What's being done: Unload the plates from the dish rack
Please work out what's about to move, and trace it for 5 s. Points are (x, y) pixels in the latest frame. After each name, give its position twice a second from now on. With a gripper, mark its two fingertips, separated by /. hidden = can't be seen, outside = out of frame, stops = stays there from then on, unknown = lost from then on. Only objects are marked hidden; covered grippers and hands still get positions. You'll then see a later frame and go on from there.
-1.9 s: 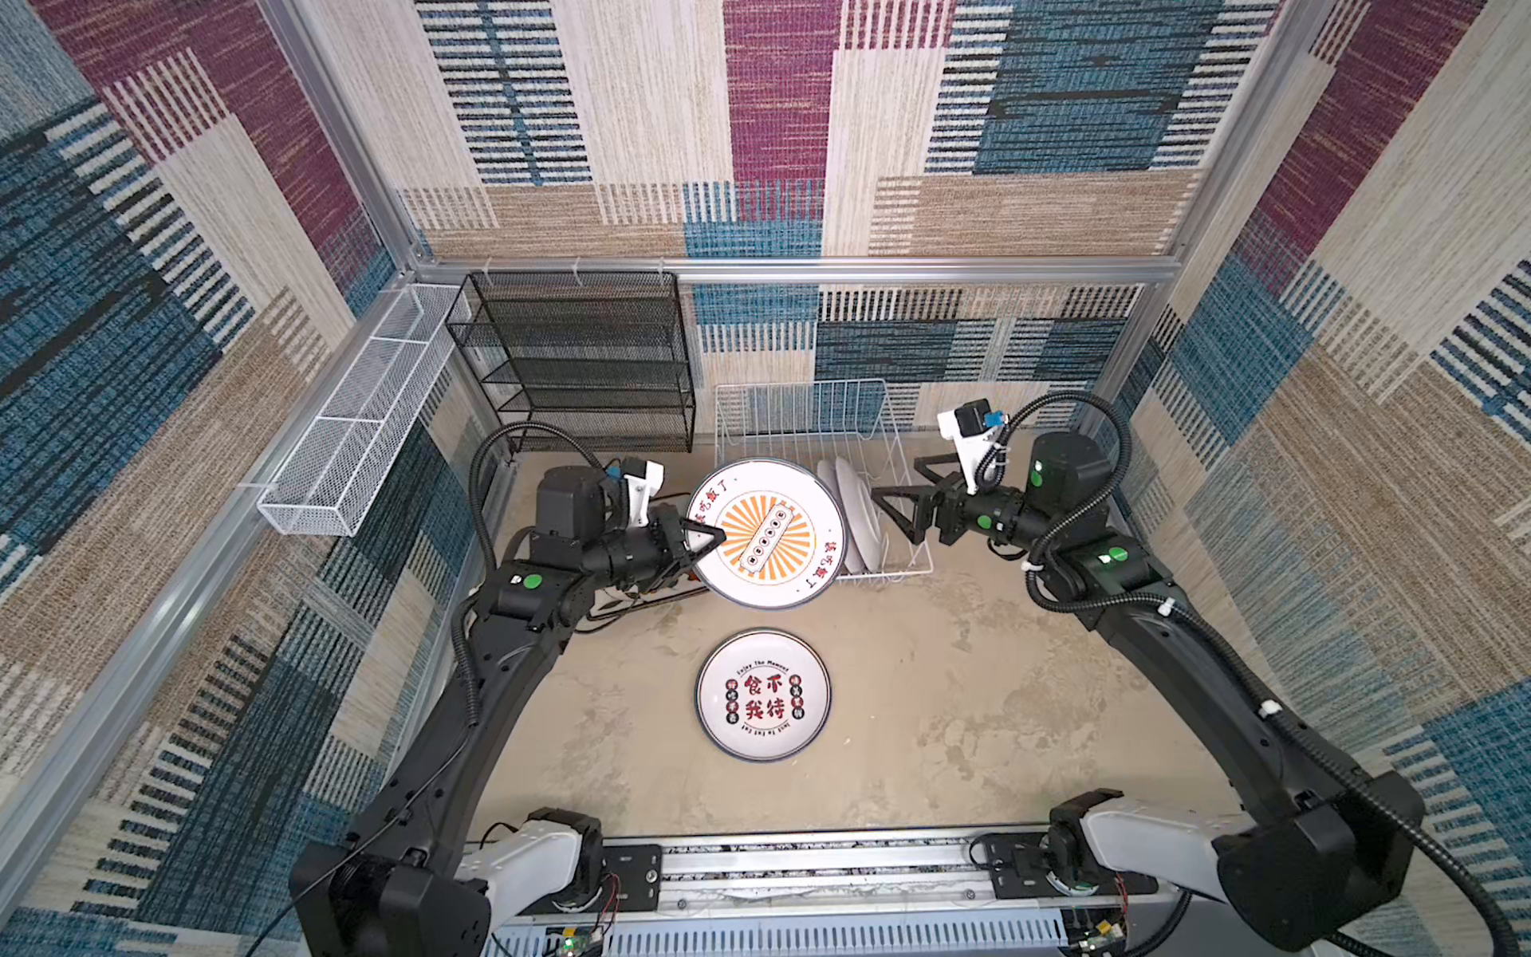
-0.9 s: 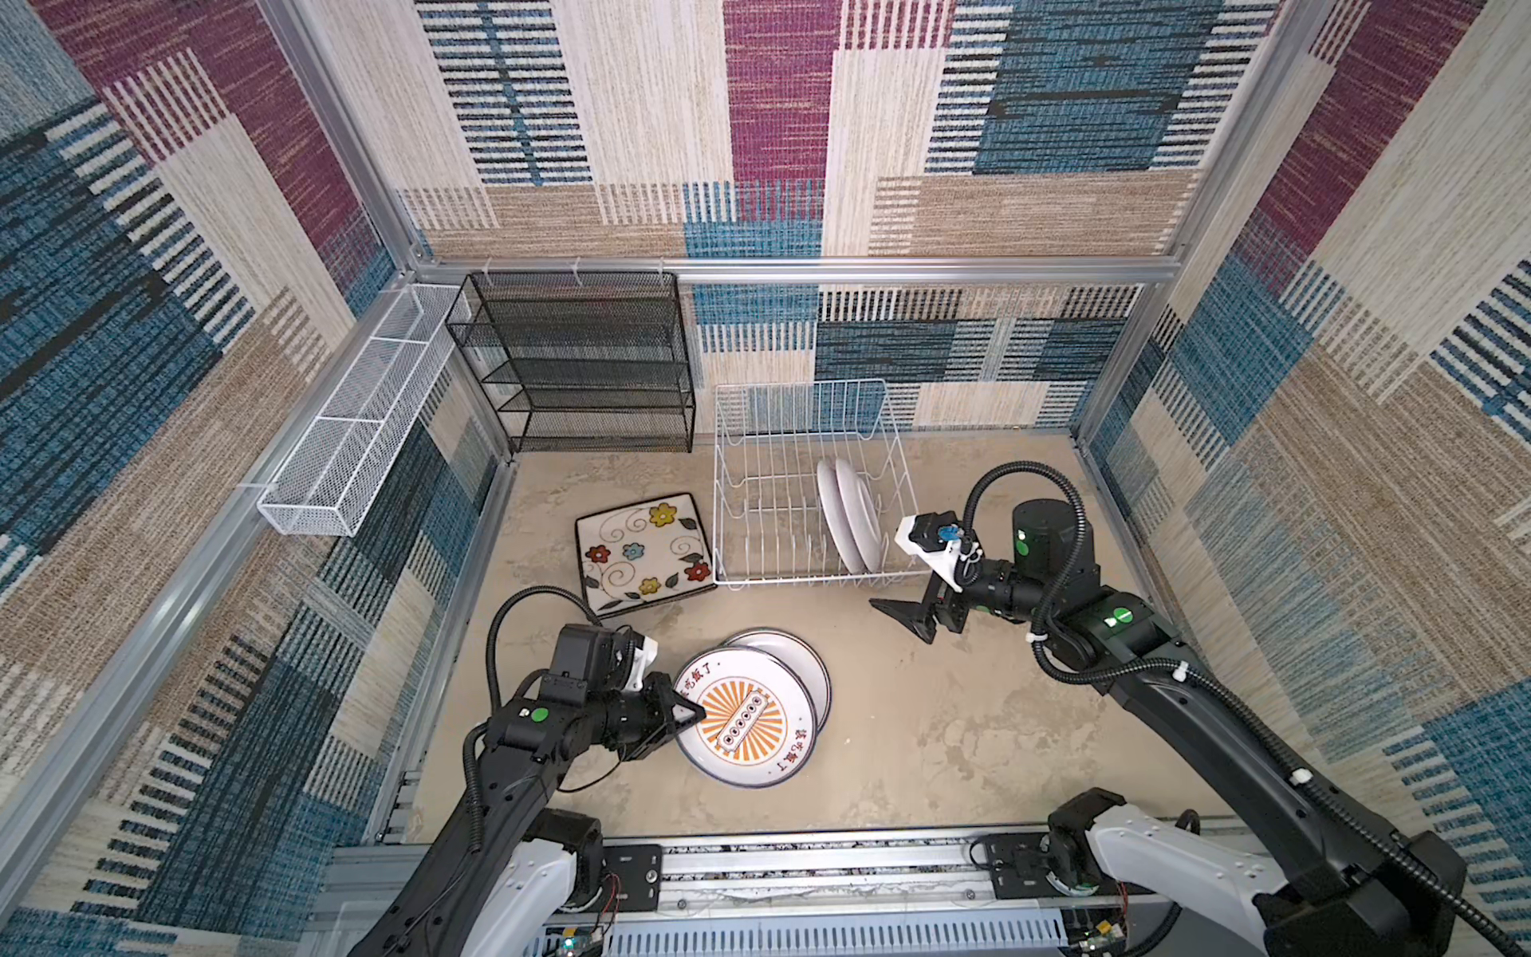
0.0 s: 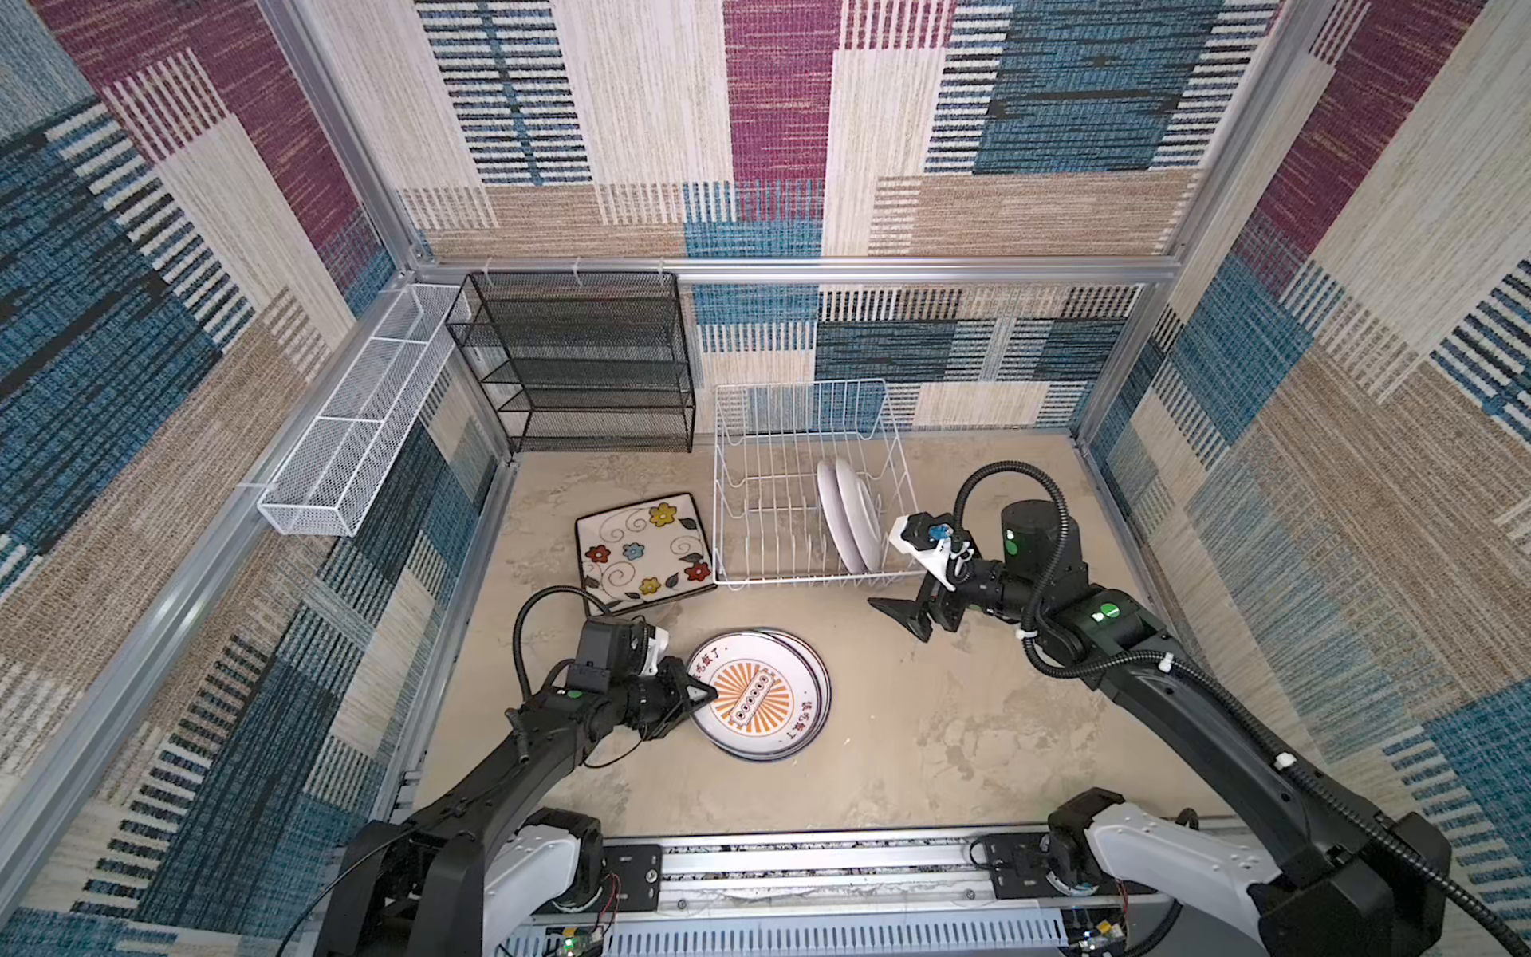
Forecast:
robot's left gripper: (713, 697)/(715, 695) (710, 698)/(719, 688) (699, 701)/(720, 682) (699, 698)/(722, 678) (700, 698)/(726, 678) (699, 697)/(728, 677) (693, 703)/(724, 686) (686, 699)/(720, 684) (685, 690)/(720, 676) (699, 583)/(735, 571) (765, 534)/(797, 522)
robot's right gripper: (869, 601)/(897, 537) (868, 599)/(896, 535) (868, 598)/(896, 534) (867, 598)/(895, 535) (867, 600)/(895, 537) (868, 600)/(897, 537) (870, 601)/(899, 538) (872, 602)/(901, 540) (872, 601)/(902, 539) (876, 586)/(914, 529) (883, 570)/(930, 529)

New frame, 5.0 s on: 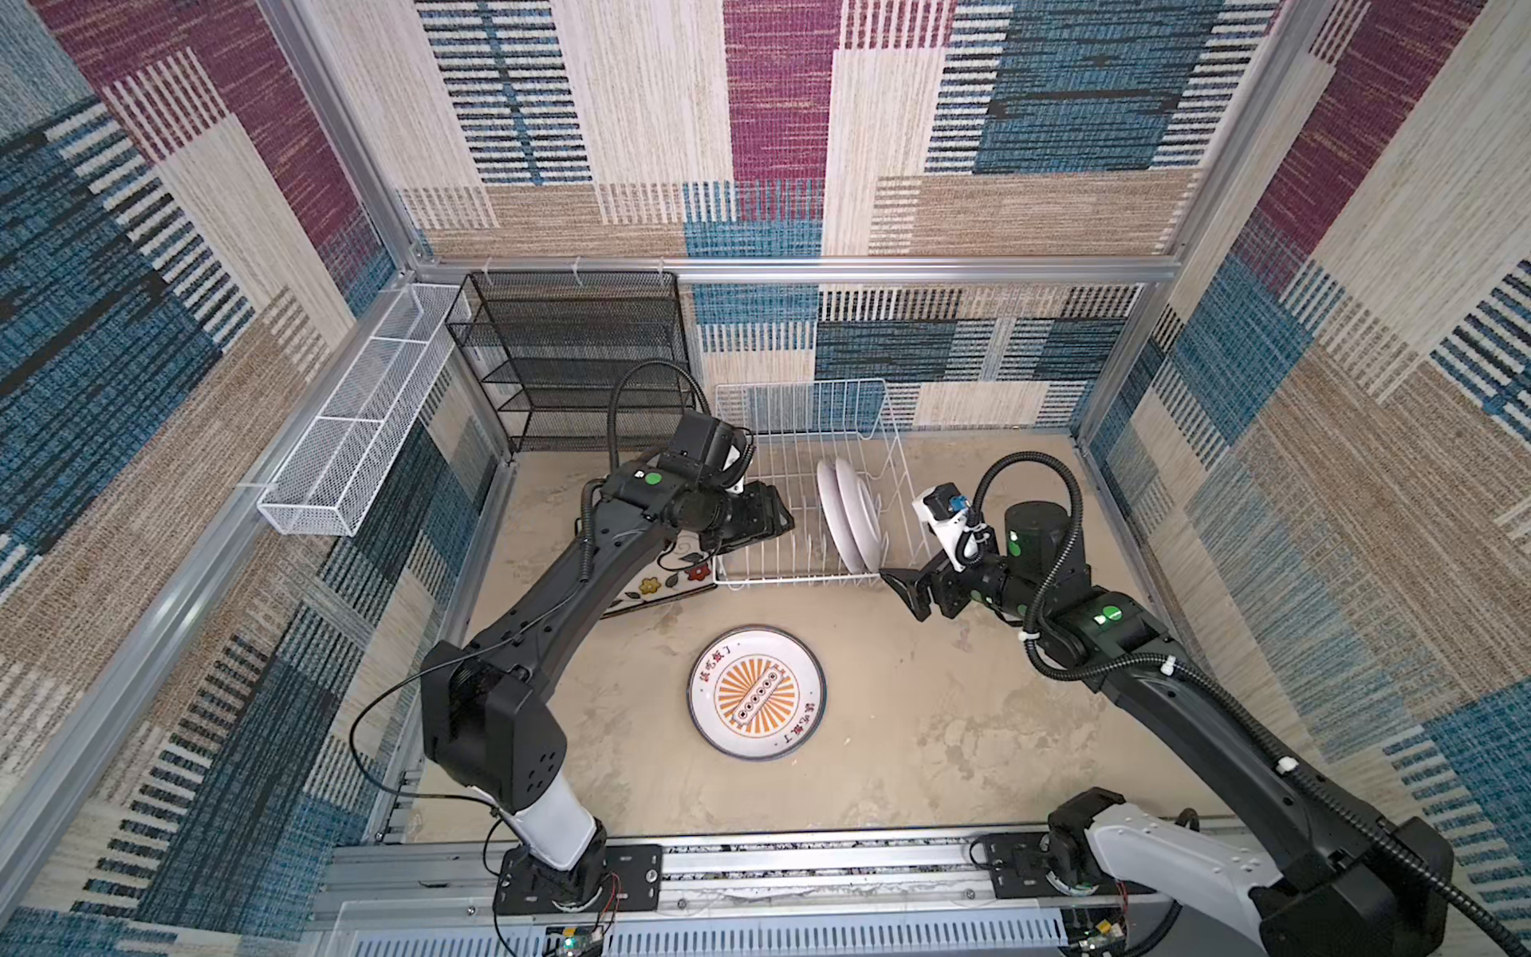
white plate with black rings: (840, 517) (840, 517) (840, 517) (850, 517) (864, 517) (866, 517) (864, 515) (857, 512) (843, 512) (822, 496) (791, 469)
robot's left gripper: (760, 536)/(794, 525) (805, 510)/(829, 500) (825, 506)/(838, 500) (848, 503)/(851, 502) (865, 503)/(868, 501) (868, 504)/(871, 503) (867, 496)/(870, 494) (858, 494)/(861, 492) (847, 494)/(850, 493) (827, 481)/(830, 480) (790, 479)/(793, 480)
robot's right gripper: (882, 571)/(929, 529) (899, 556)/(950, 525) (904, 552)/(956, 523) (905, 551)/(957, 522) (911, 548)/(965, 519) (912, 548)/(966, 519) (912, 543)/(967, 515) (914, 539)/(969, 511) (913, 536)/(968, 509) (905, 527)/(958, 505) (894, 488)/(940, 484)

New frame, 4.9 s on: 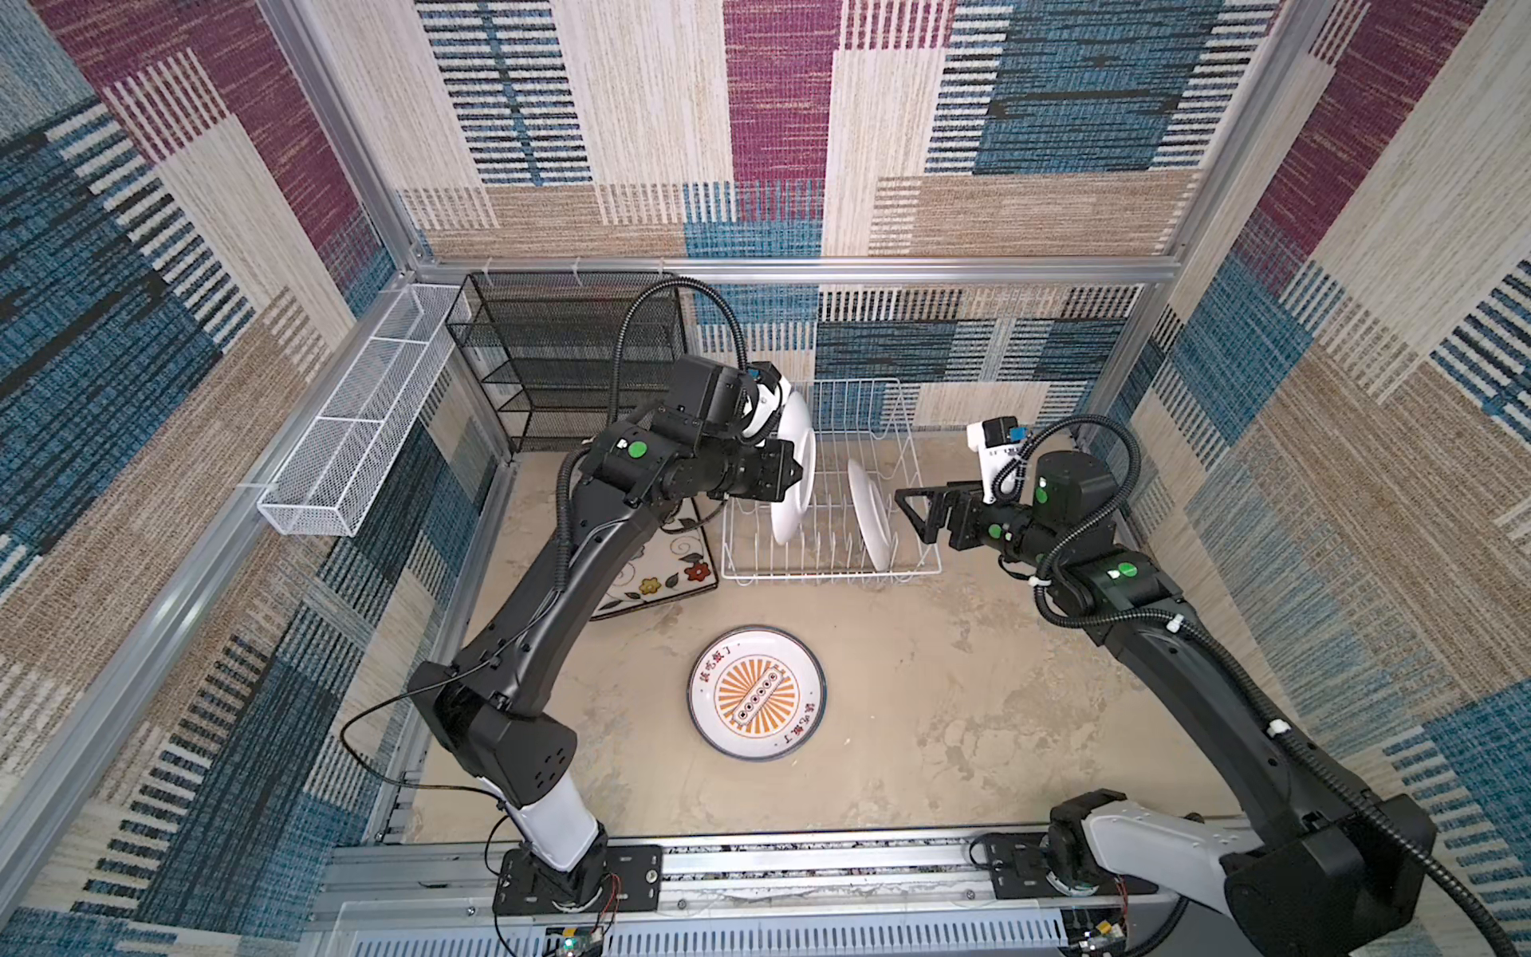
white plate with black rings: (792, 467) (782, 486) (788, 499) (806, 502) (815, 496) (826, 477) (835, 463) (830, 473) (819, 484) (810, 488) (794, 523)
robot's left gripper: (796, 473)/(800, 473) (767, 520)/(770, 523) (779, 538)/(781, 542) (801, 541)/(801, 545) (803, 541)/(803, 545) (786, 515)/(800, 558) (705, 474)/(759, 509) (714, 498)/(746, 485) (768, 493)/(781, 479) (774, 489)/(776, 487) (750, 501)/(751, 499)
robot's right gripper: (897, 494)/(944, 488) (869, 462)/(904, 471) (856, 464)/(883, 478) (851, 484)/(869, 495) (857, 498)/(860, 500) (861, 485)/(864, 487) (882, 460)/(884, 462) (879, 466)/(881, 468) (862, 479)/(864, 480) (855, 479)/(857, 481) (868, 464)/(905, 461)

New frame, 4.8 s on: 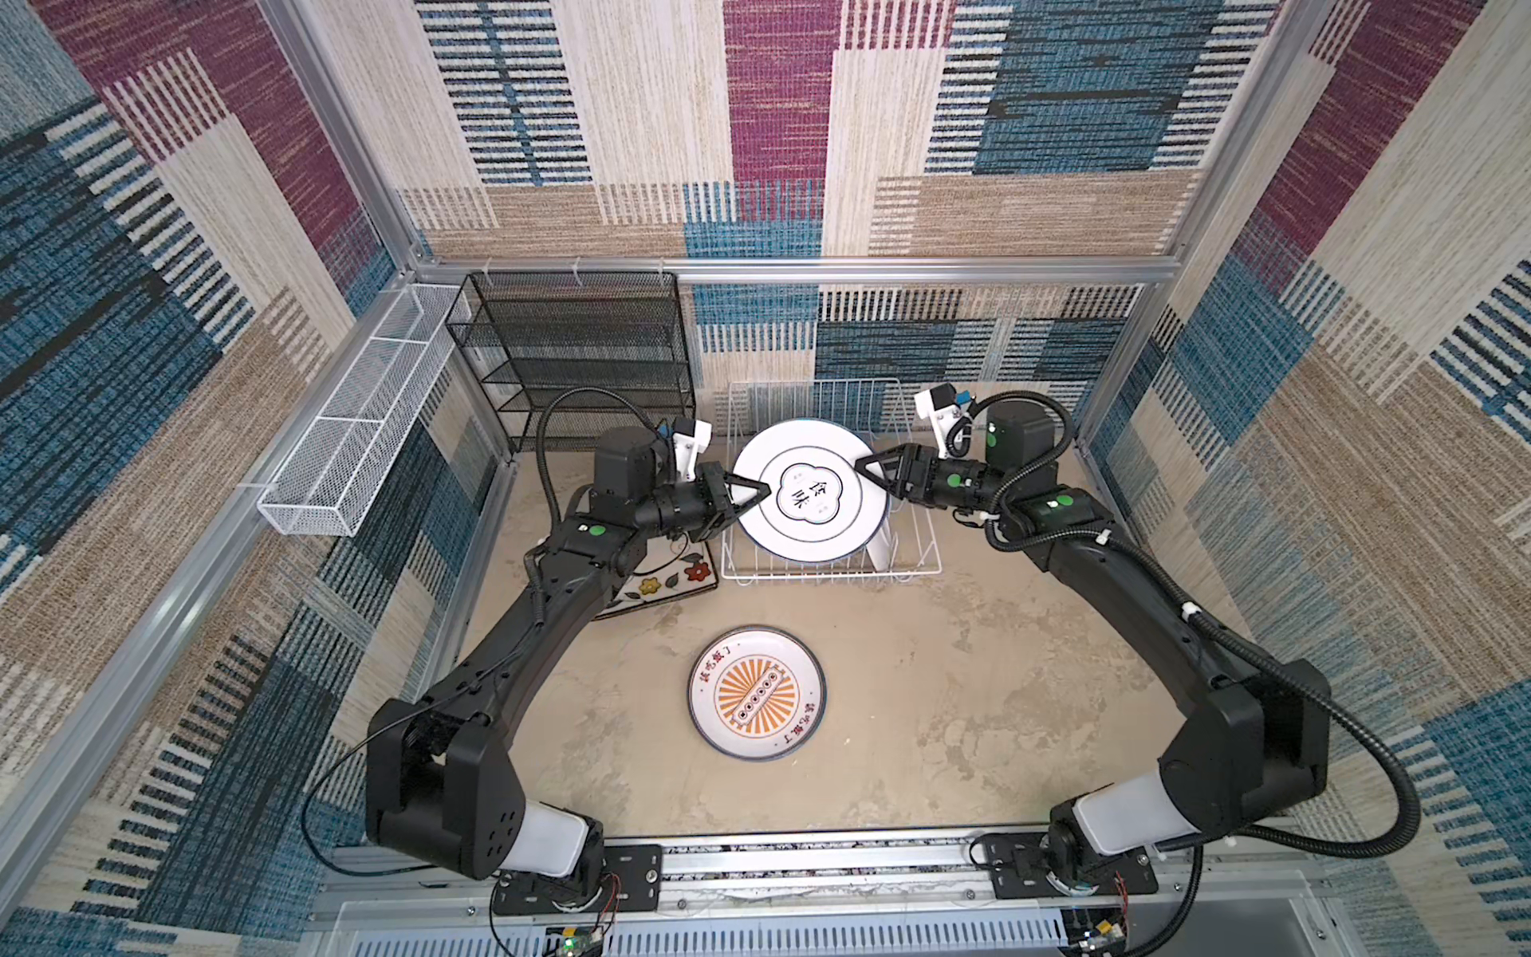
white plate with black rings: (806, 490) (775, 573) (744, 656) (739, 713) (746, 698) (751, 691) (748, 692) (748, 693) (758, 691) stops
robot's left gripper: (766, 491)/(768, 490) (725, 545)/(728, 543) (699, 652)/(701, 650) (697, 708)/(700, 706) (707, 693)/(709, 691) (714, 689)/(717, 687) (696, 693)/(722, 677) (682, 695)/(716, 676) (683, 689)/(716, 669) (687, 641)/(720, 623) (729, 524)/(765, 511)
robot's right gripper: (857, 464)/(874, 471) (887, 503)/(930, 472) (899, 565)/(935, 505) (892, 580)/(925, 519) (877, 604)/(904, 541) (875, 604)/(902, 542) (874, 603)/(902, 541) (879, 600)/(909, 538) (878, 599)/(909, 537) (886, 596)/(922, 536) (906, 563)/(959, 522)

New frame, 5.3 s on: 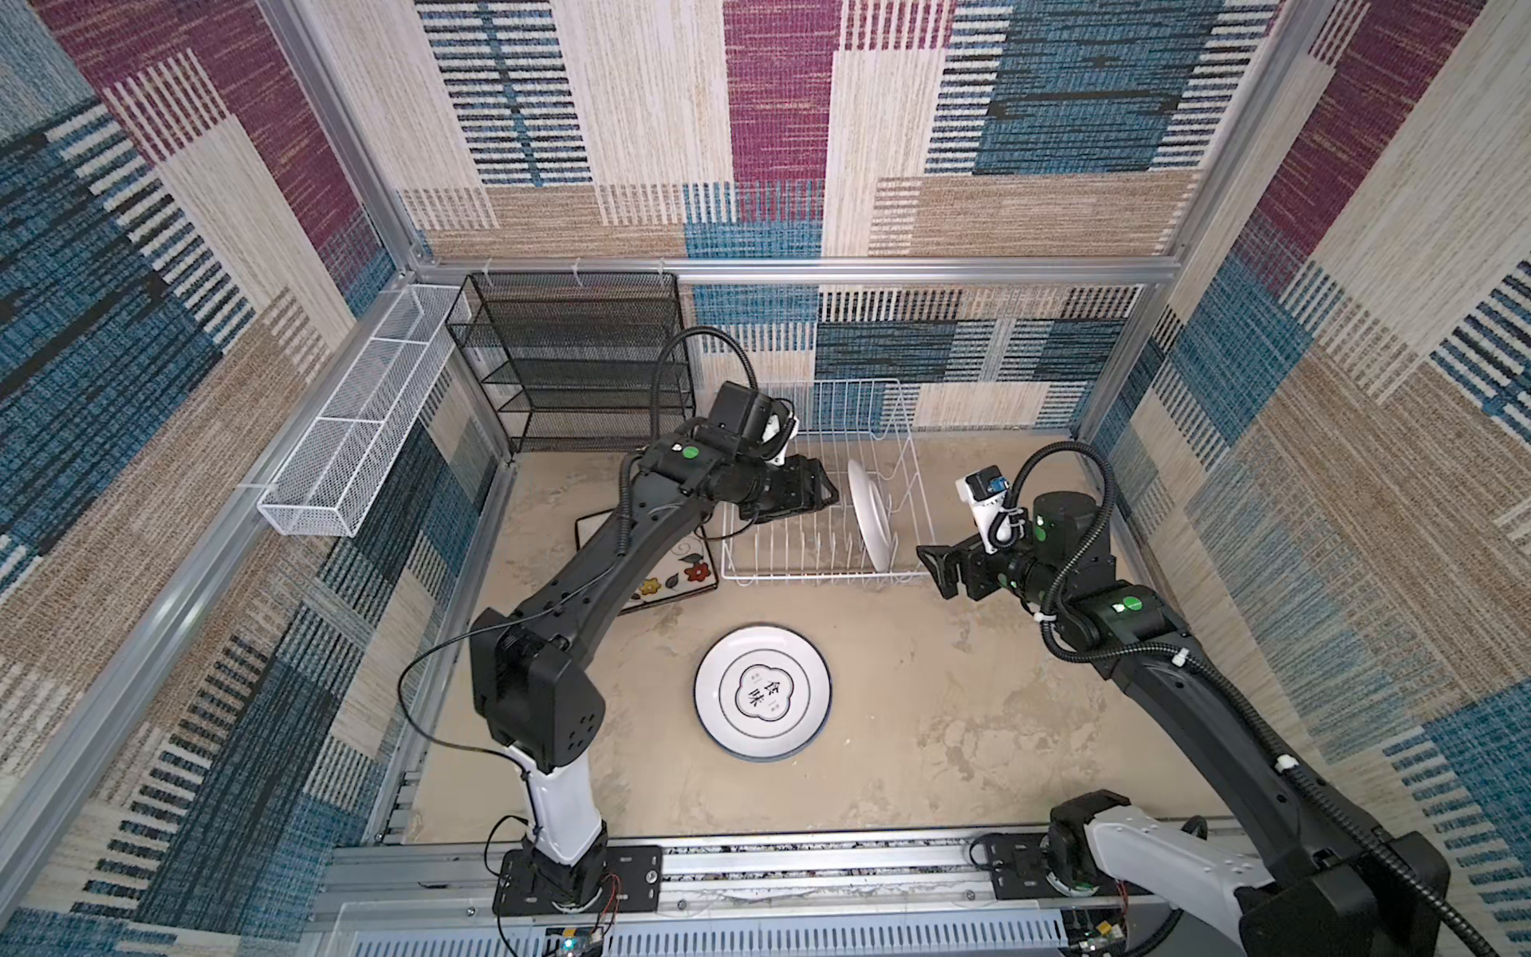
orange sunburst plate: (871, 514) (871, 514) (871, 514) (871, 512) (876, 507) (832, 495) (788, 483) (759, 486) (770, 506) (791, 512) (795, 511)
robot's left gripper: (800, 505)/(836, 496) (851, 509)/(881, 503) (868, 510)/(875, 508) (877, 506)/(880, 505) (880, 494)/(883, 493) (863, 471)/(866, 470) (795, 506)/(799, 507) (741, 527)/(744, 530) (756, 555)/(757, 559) (786, 547)/(786, 550) (785, 551)/(785, 555)
robot's right gripper: (918, 550)/(973, 522) (928, 536)/(984, 519) (931, 532)/(988, 518) (935, 523)/(992, 509) (938, 510)/(996, 498) (933, 484)/(989, 481) (900, 472)/(939, 481) (858, 437)/(883, 451) (826, 452)/(854, 468) (826, 482)/(847, 494) (837, 492)/(839, 494)

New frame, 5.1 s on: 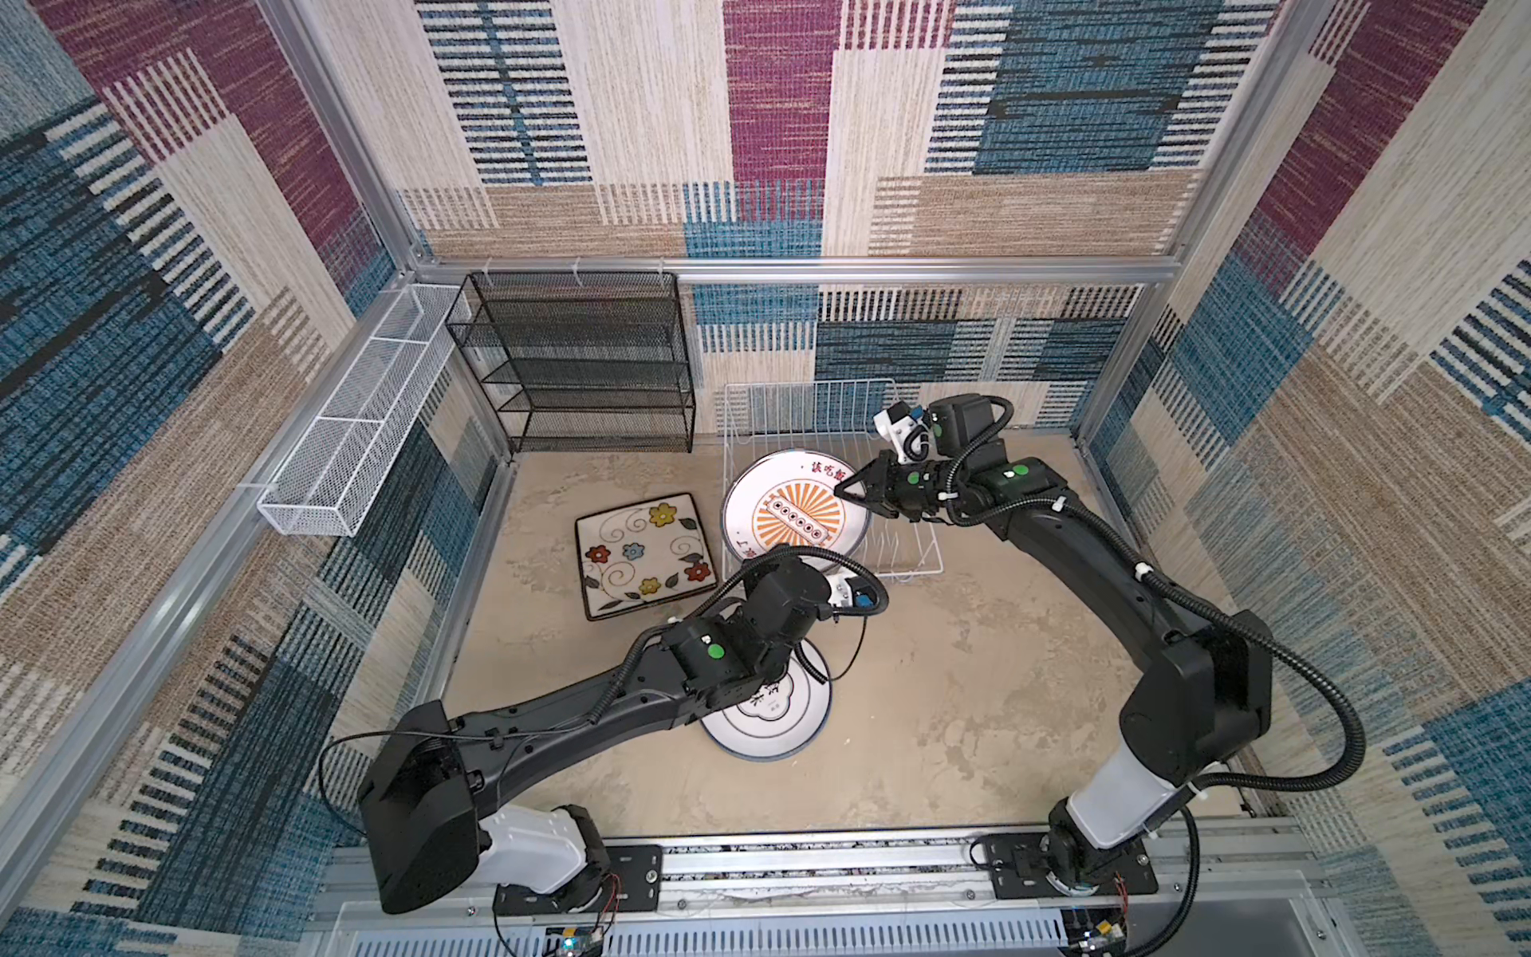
orange sunburst plate: (794, 512) (813, 486) (832, 481) (826, 488) (815, 500) (809, 504) (805, 509) (790, 532) (774, 586) (757, 661) (746, 706)
robot's left gripper: (782, 544)/(785, 561) (758, 522)/(792, 569) (727, 497)/(778, 515) (722, 513)/(756, 500) (756, 508)/(775, 495) (771, 509)/(777, 504) (772, 507)/(774, 505) (754, 519)/(756, 517) (722, 590)/(725, 588) (695, 688)/(699, 686) (714, 697)/(717, 695)
robot's right gripper: (835, 491)/(838, 493) (858, 467)/(861, 469) (879, 465)/(881, 467) (869, 472)/(871, 473) (854, 482)/(856, 483) (847, 483)/(849, 484) (845, 482)/(847, 483) (855, 459)/(892, 466) (872, 523)/(913, 489) (879, 559)/(918, 509) (871, 569)/(910, 522)

